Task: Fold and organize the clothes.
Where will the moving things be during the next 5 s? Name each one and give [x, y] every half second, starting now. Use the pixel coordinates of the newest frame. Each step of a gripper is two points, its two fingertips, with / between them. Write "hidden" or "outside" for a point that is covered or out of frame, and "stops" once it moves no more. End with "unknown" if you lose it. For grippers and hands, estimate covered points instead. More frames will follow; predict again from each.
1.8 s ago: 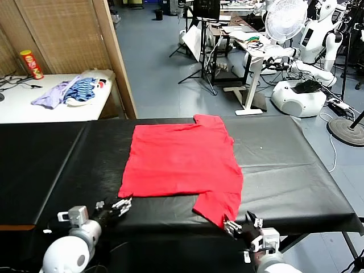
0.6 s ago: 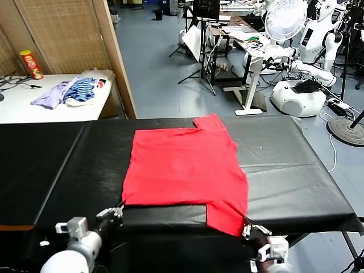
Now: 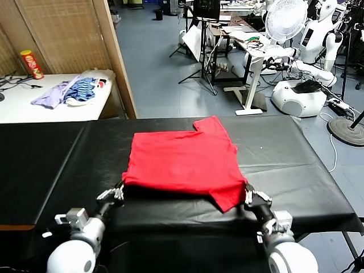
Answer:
red T-shirt: [187, 161] [185, 156] [185, 156] [184, 158] [182, 160] [179, 169] [175, 177] stops
robot's left gripper: [125, 178]/[127, 178] [126, 172]/[128, 172] [117, 171]/[133, 171] [120, 182]/[136, 181] [124, 184]/[126, 184] [116, 198]/[118, 198] [93, 213]/[112, 212] [99, 175]/[122, 173] [119, 150]/[137, 148] [120, 152]/[135, 149] [128, 149]/[129, 149]
robot's right gripper: [243, 169]/[241, 169] [236, 162]/[233, 163] [249, 173]/[229, 177] [240, 182]/[232, 184] [241, 188]/[239, 188] [240, 202]/[238, 202] [256, 191]/[233, 196] [247, 142]/[227, 145] [226, 134]/[209, 137] [218, 138]/[206, 140] [212, 137]/[211, 137]

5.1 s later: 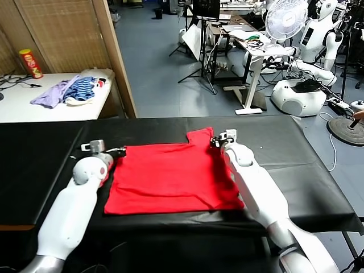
red T-shirt: [175, 177] [172, 176] [171, 183] [171, 188] [171, 191] [171, 191] [171, 191] [170, 188] stops
robot's left gripper: [126, 148]/[128, 148] [120, 146]/[122, 146] [111, 159]/[113, 159] [107, 169]/[109, 169] [107, 182]/[109, 182] [98, 180]/[117, 180] [108, 175]/[127, 172] [113, 177]/[115, 176] [111, 171]/[117, 171] [100, 181]/[121, 179] [110, 187]/[116, 187]
robot's right gripper: [212, 135]/[210, 135] [217, 133]/[216, 134] [222, 152]/[221, 152] [224, 169]/[222, 169] [226, 178]/[224, 178] [240, 159]/[221, 162] [229, 159]/[213, 162] [220, 162]/[218, 162] [225, 164]/[216, 165] [233, 164]/[213, 166] [233, 160]/[213, 163]

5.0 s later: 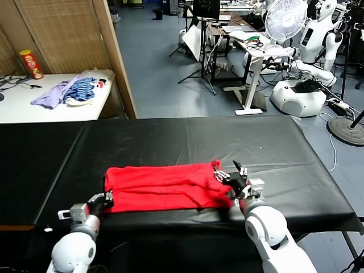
red T-shirt: [168, 187] [132, 184] [147, 183] [151, 184] [155, 184] [157, 185] [157, 184] [157, 184] [156, 184] [129, 181] [121, 180]
robot's left gripper: [110, 187]/[116, 187] [82, 177]/[84, 177] [111, 171]/[114, 172] [159, 171]/[161, 171] [168, 171]/[172, 170] [146, 166]/[165, 162] [120, 175]/[139, 171] [122, 184]/[137, 175] [128, 184]/[133, 179] [109, 175]/[111, 175] [60, 152]/[62, 152]
robot's right gripper: [233, 160]/[213, 163] [239, 158]/[217, 159] [242, 161]/[220, 162] [245, 162]/[223, 163] [235, 161]/[213, 163] [202, 158]/[182, 165] [191, 164]/[174, 174] [197, 154]/[177, 158] [202, 150]/[181, 153] [223, 162]/[201, 164] [225, 166]/[203, 168]

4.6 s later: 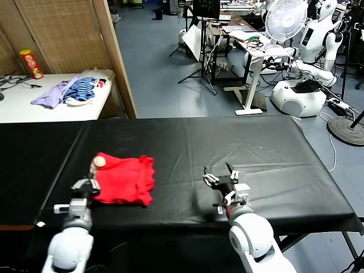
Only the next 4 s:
red T-shirt: [122, 180] [121, 180] [120, 181] [130, 179] [142, 175] [152, 172] stops
robot's left gripper: [101, 173]/[103, 172] [61, 148]/[64, 148] [141, 171]/[144, 171] [142, 158]/[165, 162] [134, 163]/[157, 165] [123, 168]/[147, 170] [106, 174]/[131, 175] [89, 208]/[115, 207] [85, 222]/[112, 220]
robot's right gripper: [225, 163]/[203, 165] [224, 167]/[202, 169] [217, 170]/[196, 173] [177, 177]/[158, 181] [152, 179]/[143, 182] [177, 167]/[175, 169] [209, 158]/[191, 172] [238, 186]/[215, 193] [249, 210]/[223, 214]

